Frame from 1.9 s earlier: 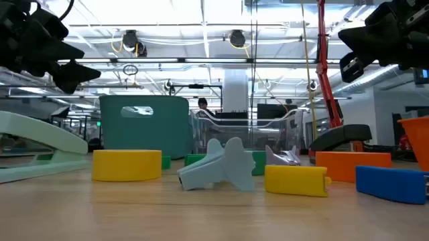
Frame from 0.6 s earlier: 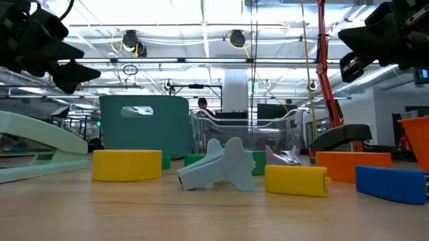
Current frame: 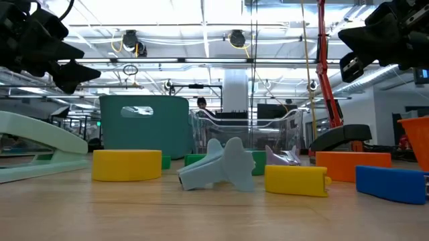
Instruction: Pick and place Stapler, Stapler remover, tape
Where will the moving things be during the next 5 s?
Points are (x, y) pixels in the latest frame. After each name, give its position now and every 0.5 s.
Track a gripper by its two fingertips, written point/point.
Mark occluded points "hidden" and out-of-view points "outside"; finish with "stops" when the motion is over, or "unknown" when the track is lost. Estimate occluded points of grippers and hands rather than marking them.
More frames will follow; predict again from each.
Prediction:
robot's left gripper: (99, 73)/(82, 55) (99, 73)/(82, 55) (101, 74)/(86, 58) (103, 69)/(88, 52) (103, 66)/(90, 42) (102, 65)/(90, 38) (100, 63)/(86, 36) (98, 61)/(80, 35) (98, 66)/(80, 43) stops
robot's right gripper: (339, 40)/(339, 41) (339, 39)/(339, 40) (339, 36)/(339, 37) (330, 43)/(330, 43) (330, 43)/(330, 43) (326, 27)/(326, 28) (299, 26)/(298, 27) (298, 60)/(298, 60) (333, 93)/(333, 93) (341, 94)/(341, 95) (338, 93)/(339, 94)

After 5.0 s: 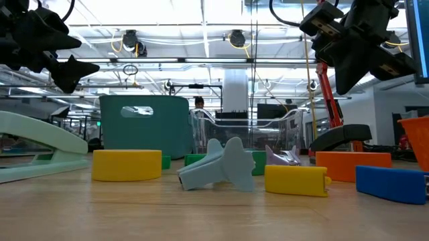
robot's right gripper: (338, 93)/(339, 94) (328, 87)/(348, 99) (305, 72)/(328, 89) (322, 79)/(350, 86) (327, 116)/(355, 116) (328, 138)/(357, 139) (344, 150)/(375, 150) (346, 173)/(380, 176) (345, 175)/(377, 178) (349, 176)/(375, 178) (352, 176)/(373, 178)

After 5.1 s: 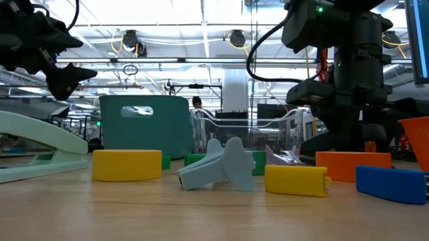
black stapler: (343, 143) (325, 116) (286, 63) (225, 17) (178, 22) (163, 11) (156, 3) (145, 1) (143, 1) hidden (144, 1)
robot's left gripper: (95, 73)/(81, 45) (98, 59)/(83, 29) (100, 56)/(87, 25) (103, 49)/(90, 17) (115, 32)/outside (134, 23)/outside (148, 12)/outside outside outside outside outside
robot's right gripper: (348, 172)/(369, 174) (333, 130)/(352, 137) (269, 57)/(283, 76) (202, 4)/(211, 21) (161, 26)/(171, 39) (150, 6)/(158, 22) outside/(150, 8) outside outside outside outside/(152, 10)

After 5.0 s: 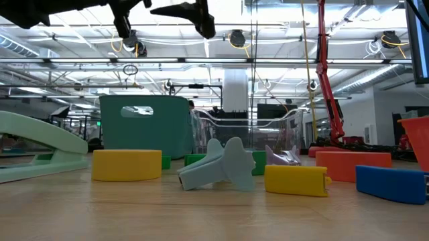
black stapler: (144, 1) (153, 38) (160, 70) hidden hidden hidden hidden hidden hidden hidden hidden
robot's left gripper: outside (153, 39)/(154, 25) (161, 62)/(165, 51) (172, 105)/(178, 96) (175, 121)/(181, 112) (175, 123)/(182, 115) (178, 121)/(186, 113) (178, 134)/(187, 127) (177, 140)/(189, 131) (178, 137)/(190, 125) (178, 135)/(187, 126)
robot's right gripper: outside/(152, 10) outside/(166, 22) outside/(211, 20) outside/(233, 17) (218, 0)/(231, 23) (218, 1)/(231, 23) (218, 1)/(230, 22) outside/(228, 20) outside/(226, 18) stops

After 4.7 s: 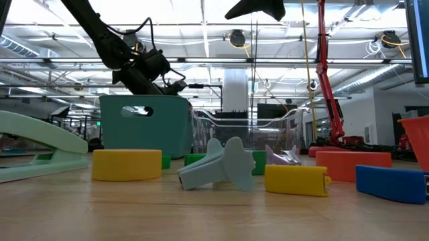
clear plastic bin: (247, 134) (247, 134) (247, 134) (247, 134) (247, 134) (248, 134) (250, 134) (252, 134) (255, 134) stops
robot's left gripper: (178, 135)/(189, 124) (173, 133)/(182, 125) (171, 135)/(180, 127) (168, 138)/(177, 130) (169, 137)/(178, 130) (166, 138)/(176, 131) (173, 145)/(183, 137) (184, 138)/(185, 136) (184, 133)/(186, 132) (173, 121)/(174, 120) (174, 103)/(176, 102)

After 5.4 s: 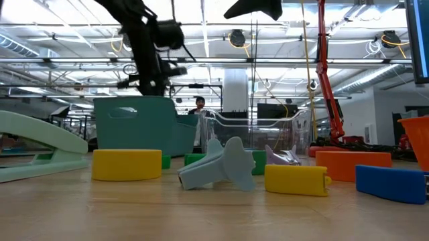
robot's left gripper: (162, 112)/(164, 112) (170, 139)/(172, 138) (178, 138)/(186, 135) (176, 90)/(183, 84) (108, 88)/(113, 88) (92, 113)/(99, 112) (100, 119)/(107, 118) (108, 117)/(114, 115) (70, 99)/(77, 96) (52, 72)/(61, 66) (54, 81)/(67, 74)

